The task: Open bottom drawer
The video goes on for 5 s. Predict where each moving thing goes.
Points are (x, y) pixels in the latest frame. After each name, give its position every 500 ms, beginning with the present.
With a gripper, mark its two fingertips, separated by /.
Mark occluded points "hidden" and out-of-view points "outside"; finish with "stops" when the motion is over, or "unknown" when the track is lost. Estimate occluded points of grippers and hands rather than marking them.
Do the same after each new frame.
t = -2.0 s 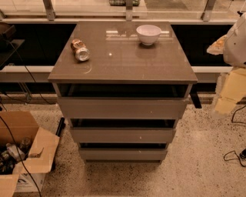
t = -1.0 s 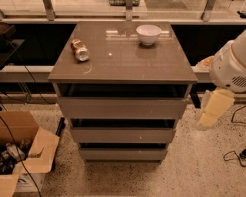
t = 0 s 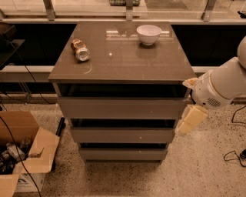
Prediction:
robot gripper with yellow fingers: (179, 133)/(183, 83) (172, 137)/(182, 89) (160, 147)/(177, 102) (155, 153)/(174, 114) (153, 158)/(171, 126) (148, 159)/(167, 128) (143, 160)/(163, 130) (142, 162)/(161, 137) (141, 165)/(159, 143) (139, 166)/(157, 147) (137, 165)/(155, 147)

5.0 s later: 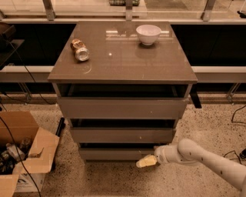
robot gripper with yellow fingers: (137, 165)/(155, 147) (136, 164)/(153, 147) (135, 165)/(152, 147) (133, 165)/(152, 146) (133, 163)/(153, 146) (133, 160)/(151, 144) (132, 159)/(150, 144) (136, 158)/(150, 146) (138, 160)/(151, 149) (133, 163)/(150, 148) (133, 164)/(150, 149)

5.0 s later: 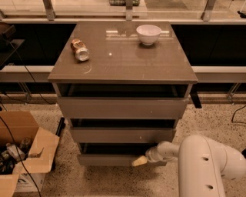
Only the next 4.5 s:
grey drawer: (123, 156) (123, 157) (123, 159) (123, 159) (123, 159) (123, 159) (123, 162) (123, 165) (123, 171) (122, 175)
robot gripper with yellow fingers: (133, 164)/(150, 149) (137, 165)/(151, 151) (140, 165)/(152, 153) (138, 166)/(152, 153) (136, 170)/(150, 153) (138, 177)/(147, 158) (143, 180)/(146, 164) (145, 183)/(148, 171) (145, 195)/(149, 182) (151, 195)/(153, 188)

